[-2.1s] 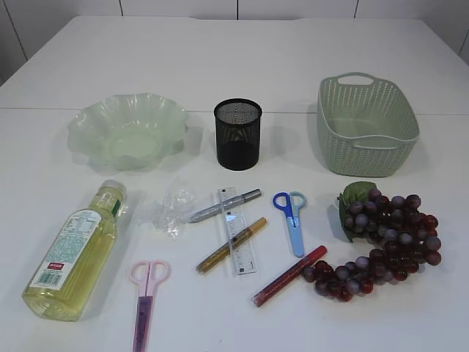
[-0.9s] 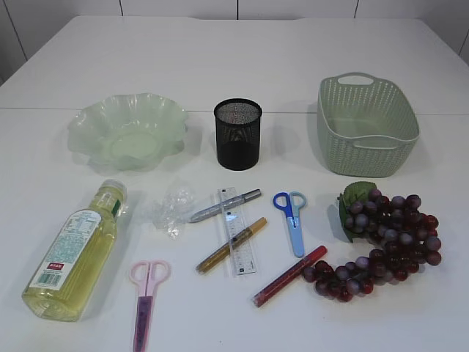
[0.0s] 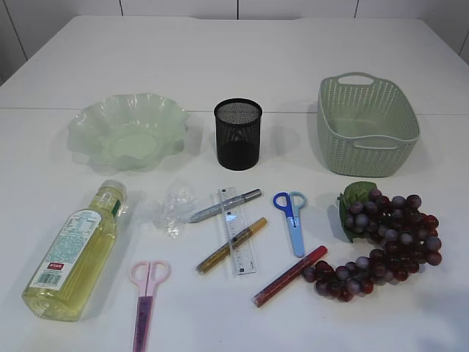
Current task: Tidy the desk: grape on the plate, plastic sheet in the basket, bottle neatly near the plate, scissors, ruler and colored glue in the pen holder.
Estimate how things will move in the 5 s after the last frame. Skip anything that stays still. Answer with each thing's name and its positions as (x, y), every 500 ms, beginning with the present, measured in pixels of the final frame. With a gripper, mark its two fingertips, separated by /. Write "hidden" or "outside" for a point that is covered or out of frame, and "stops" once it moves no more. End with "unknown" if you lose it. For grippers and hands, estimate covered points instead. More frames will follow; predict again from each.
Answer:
robot's right gripper: outside outside outside (440, 243)/outside (394, 248)/(445, 276) (381, 233)/(428, 262) (373, 241)/(419, 270) (378, 261)/(424, 289) (376, 256)/(420, 284) (377, 265)/(421, 292) (376, 260)/(419, 288)

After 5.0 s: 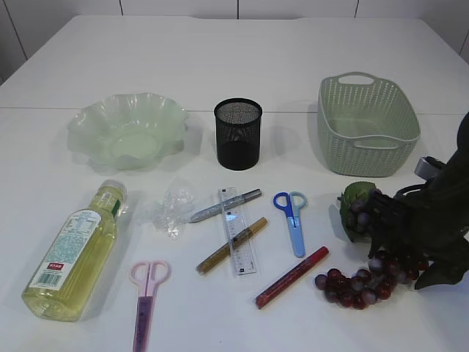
bunch of purple grapes: (383, 248) (381, 245) (385, 241) (393, 237) (413, 234) (423, 228) (416, 202) (384, 192) (370, 201) (354, 203) (335, 191)
robot's left gripper: outside outside outside outside outside outside outside outside outside outside/(13, 219) (55, 128)/(69, 160)
robot's right gripper: (376, 259)/(419, 287) (389, 267)/(406, 278) (401, 265)/(413, 270) (413, 243)/(425, 247) (433, 224)/(446, 227) (449, 210)/(461, 212) (446, 179)/(458, 179) (406, 159)/(415, 159) (398, 188)/(405, 186) (382, 171)/(388, 172) (364, 157)/(370, 160)

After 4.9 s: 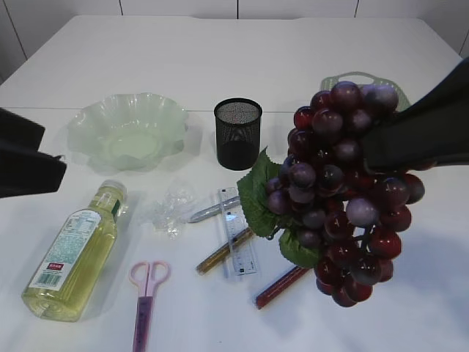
bunch of purple grapes: (339, 190) (324, 194) (310, 184) (306, 179) (304, 176) (308, 170) (316, 167) (324, 163) (324, 162) (320, 162) (320, 161)
robot's left gripper: (38, 144)/(52, 177) (134, 116)/(146, 153) (204, 122)/(220, 163) (226, 120)/(244, 159) (262, 135)/(281, 186) (266, 139)/(288, 185) (296, 124)/(321, 164) (306, 137)/(316, 153) (312, 144)/(316, 151) stops
robot's right gripper: (370, 156)/(376, 158) (346, 160)/(352, 164) (331, 150)/(337, 156) (327, 143)/(333, 150) (324, 136)/(329, 144) (322, 134)/(328, 141) (321, 130)/(327, 137) (321, 129)/(327, 137) stops

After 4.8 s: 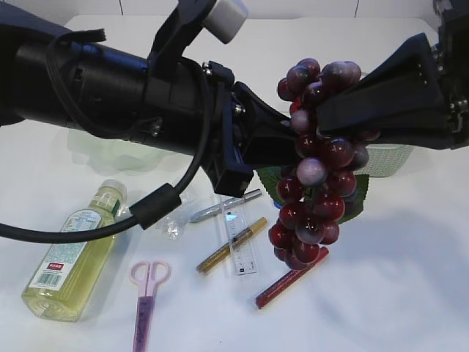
bunch of purple grapes: (320, 161) (319, 160) (318, 156) (316, 153) (312, 154) (309, 155) (307, 156) (308, 156) (309, 161) (300, 161) (272, 132)
robot's left gripper: (311, 144)/(316, 152) (312, 145)/(316, 151) (312, 145)/(316, 151) (310, 136)/(314, 142) (308, 133)/(312, 139) (307, 132)/(310, 137) (303, 129)/(307, 134) (303, 131)/(306, 136) (301, 129)/(304, 134) (294, 123)/(298, 129) (268, 94)/(273, 99)
robot's right gripper: (320, 126)/(325, 134) (320, 126)/(325, 134) (317, 122)/(328, 137) (315, 119)/(328, 138) (311, 113)/(331, 143) (310, 111)/(332, 144) (313, 121)/(337, 152) (316, 125)/(341, 153) (343, 102)/(372, 121) (349, 111)/(381, 128) (353, 115)/(384, 131)

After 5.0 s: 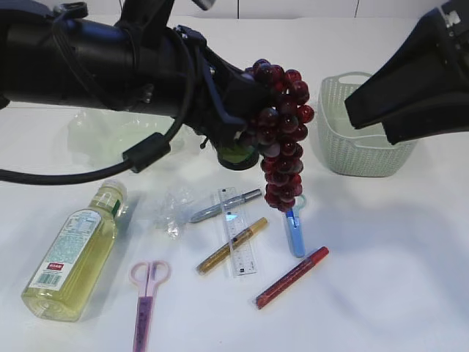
bunch of purple grapes: (270, 129) (211, 95) (119, 63) (61, 41) (81, 64) (100, 86) (119, 127) (130, 138) stops
robot's left gripper: (265, 91)/(270, 96) (208, 58)/(214, 61) (108, 16)/(115, 17) outside (87, 15)/(93, 15) (98, 43)/(103, 43) (96, 56)/(113, 55) (92, 56)/(119, 55) (95, 55)/(122, 54) (98, 54)/(124, 55) (110, 50)/(135, 60)
robot's right gripper: (353, 116)/(385, 131) (363, 128)/(397, 140) (365, 130)/(399, 141) stops

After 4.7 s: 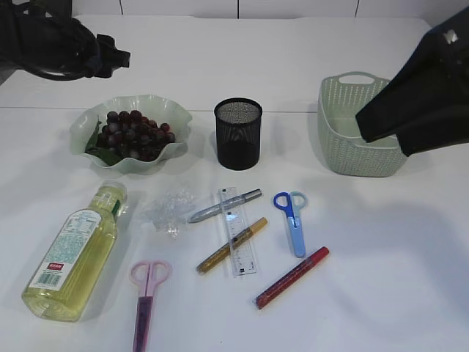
robot's left gripper: (99, 53)/(125, 56) (119, 55)/(141, 65) (115, 57)/(136, 67) (118, 58)/(138, 66) (117, 50)/(136, 60) (134, 42)/(151, 52) (153, 38)/(173, 43) (218, 87)/(235, 83) (202, 220)/(217, 227) (120, 228)/(145, 244) (17, 235)/(52, 252)
robot's right gripper: (365, 131)/(399, 144) (364, 130)/(400, 144) (365, 130)/(400, 145) (365, 131)/(401, 145) (373, 137)/(410, 149) (367, 145)/(404, 157) (367, 144)/(404, 158) (373, 153)/(414, 165) (381, 158)/(423, 170) (382, 158)/(424, 171) (383, 161)/(428, 175)

